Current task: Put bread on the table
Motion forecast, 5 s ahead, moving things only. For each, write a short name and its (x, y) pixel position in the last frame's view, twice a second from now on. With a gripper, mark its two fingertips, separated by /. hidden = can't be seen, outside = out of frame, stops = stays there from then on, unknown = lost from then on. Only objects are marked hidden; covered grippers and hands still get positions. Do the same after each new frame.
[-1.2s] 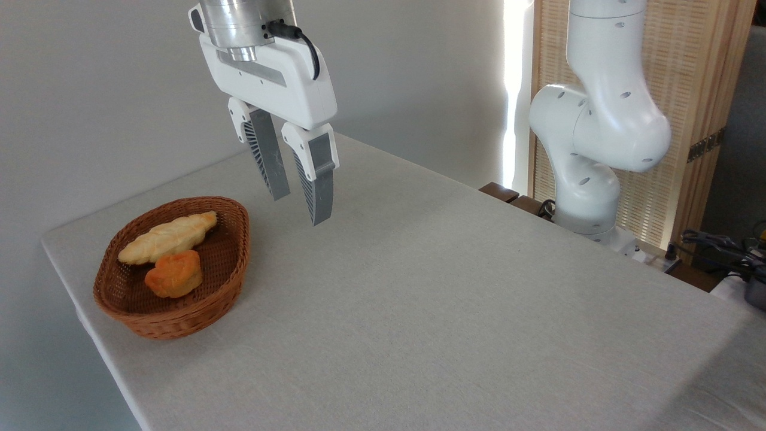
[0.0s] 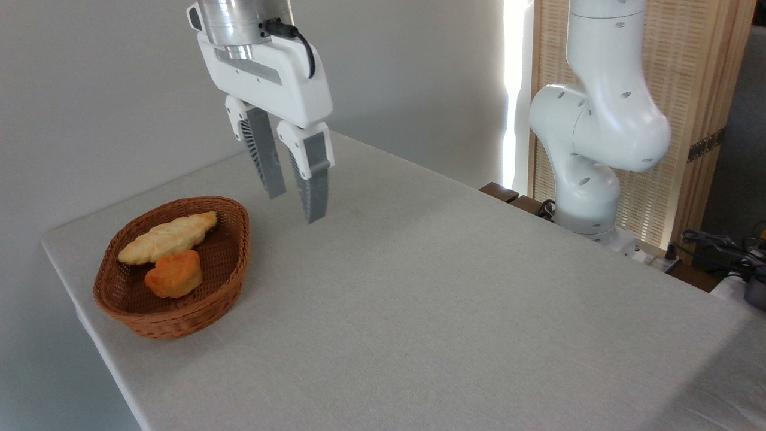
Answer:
round orange bread bun: (175, 274) (175, 274) (175, 274) (175, 274) (174, 275) (167, 262) (196, 249) (281, 286) (324, 312) (332, 316) (332, 316)
white gripper with grey fingers: (275, 196)/(315, 220) (211, 212)/(234, 241) (181, 232)/(192, 265) (176, 249)/(182, 283) (176, 261)/(180, 286) (171, 257)/(172, 268) (197, 244)/(199, 255) (282, 281)/(280, 294) (315, 292)/(307, 320) (302, 267)/(308, 301) (280, 236)/(313, 264)

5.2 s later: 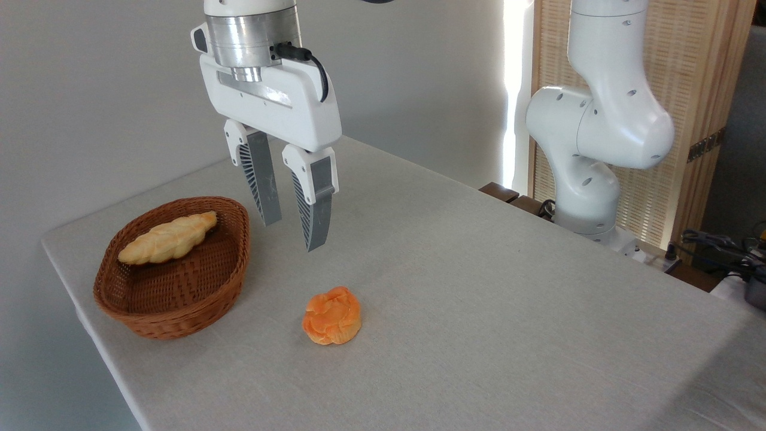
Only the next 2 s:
white gripper with grey fingers: (270, 224)/(315, 249) (282, 217)/(326, 243) (294, 210)/(338, 237) (302, 209)/(344, 236) (304, 211)/(346, 238)

